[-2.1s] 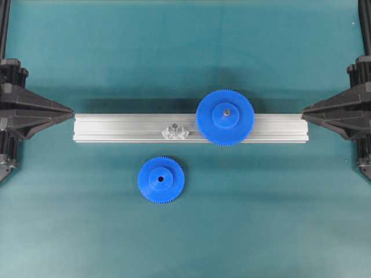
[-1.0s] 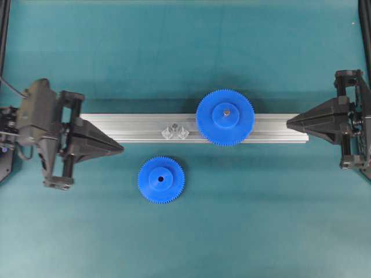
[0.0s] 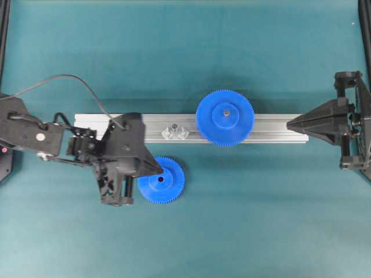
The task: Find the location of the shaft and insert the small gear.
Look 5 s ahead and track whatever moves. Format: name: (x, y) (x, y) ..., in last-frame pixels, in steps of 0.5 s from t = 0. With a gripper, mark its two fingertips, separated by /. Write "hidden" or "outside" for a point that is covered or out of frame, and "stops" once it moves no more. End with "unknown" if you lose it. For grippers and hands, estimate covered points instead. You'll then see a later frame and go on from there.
left gripper: (163, 170)/(163, 173) (165, 171)/(164, 175) (163, 169)/(162, 182) (163, 168)/(161, 186) (163, 167)/(160, 189) (162, 166)/(160, 191) (162, 166)/(160, 191) (162, 167)/(160, 192) (162, 168)/(160, 191) stops

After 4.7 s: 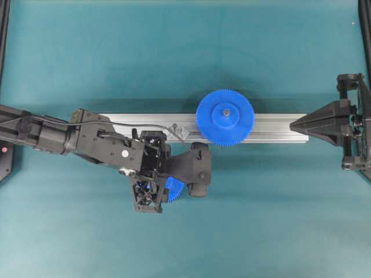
small blue gear: (161, 180) (162, 180) (161, 178) (164, 167) (164, 159) (166, 150) (170, 137) (175, 129) (177, 123) stops
left gripper: (162, 171)/(160, 188) (162, 171)/(161, 188) (162, 169)/(160, 186) (165, 158)/(162, 176) (166, 150)/(163, 169) (167, 141)/(165, 159) (172, 128)/(169, 146) (176, 119)/(174, 138) (178, 115)/(176, 132) stops
right gripper: (290, 125)/(290, 127) (290, 125)/(290, 127) (290, 125)/(290, 127) (292, 124)/(292, 126) (293, 123)/(293, 126) (293, 123)/(293, 125) (296, 122)/(296, 125) (297, 119)/(297, 121) stops

